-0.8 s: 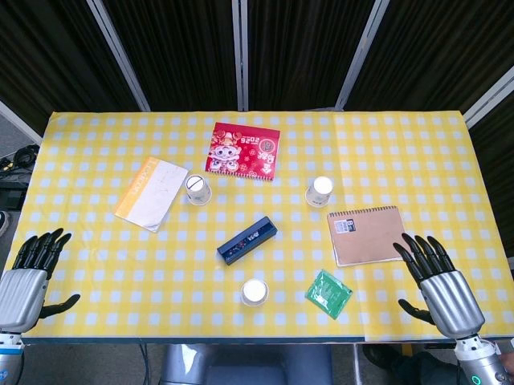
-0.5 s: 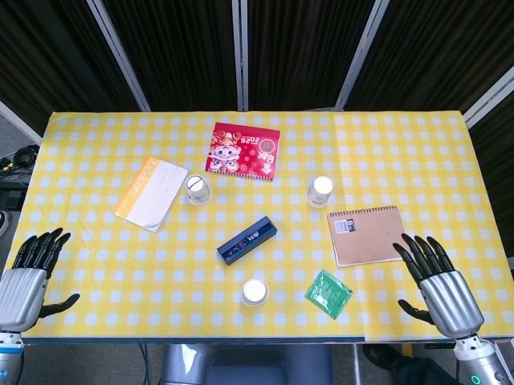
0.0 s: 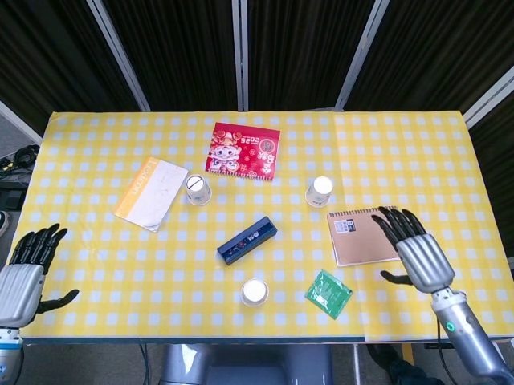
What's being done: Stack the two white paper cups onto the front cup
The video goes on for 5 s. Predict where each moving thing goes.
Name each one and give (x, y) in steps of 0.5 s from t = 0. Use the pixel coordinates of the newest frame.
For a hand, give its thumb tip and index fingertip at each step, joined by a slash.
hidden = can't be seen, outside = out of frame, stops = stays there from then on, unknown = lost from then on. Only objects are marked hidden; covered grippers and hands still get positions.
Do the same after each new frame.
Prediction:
white paper cup with plain base: (319, 192) (319, 192) (319, 192) (319, 192) (313, 197) (296, 231) (267, 280) (255, 291) stops
left robot hand: (78, 291)/(67, 229) (76, 286)/(64, 224) (77, 283)/(65, 222) (78, 282)/(67, 221) (80, 285)/(70, 223) (80, 289)/(71, 228) (80, 292)/(70, 229) (78, 292)/(69, 229) (78, 292)/(69, 229) (79, 292)/(70, 229) (84, 276)/(74, 215)
right robot hand: (381, 273)/(372, 216) (324, 213)/(313, 173) (318, 205)/(310, 171) (316, 199)/(311, 172) (313, 203)/(309, 182) (299, 240)/(288, 218) (280, 288)/(259, 268) (262, 303)/(238, 283) (256, 302)/(230, 282) (264, 304)/(221, 274) (317, 267)/(280, 228)

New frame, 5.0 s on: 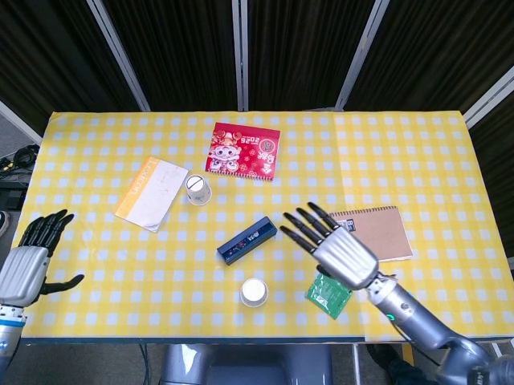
white paper cup with black line on base: (198, 190) (198, 190) (198, 190) (198, 190) (198, 189) (199, 189) (218, 228) (242, 277) (253, 293) stops
left robot hand: (84, 276)/(74, 215) (126, 234)/(133, 177) (174, 213)/(191, 162) (196, 199)/(210, 162) (197, 195)/(206, 168) (197, 195)/(203, 174) (212, 236)/(226, 216) (231, 286)/(253, 270) (242, 301)/(267, 287) (239, 298)/(282, 277) (223, 280)/(266, 245)
right robot hand: (317, 267)/(280, 228) (375, 278)/(365, 226) (390, 277)/(386, 221) (394, 271)/(393, 215) (394, 270)/(393, 214) (393, 271)/(391, 215) (393, 272)/(392, 215) (396, 270)/(397, 213) (400, 268)/(402, 211) stops

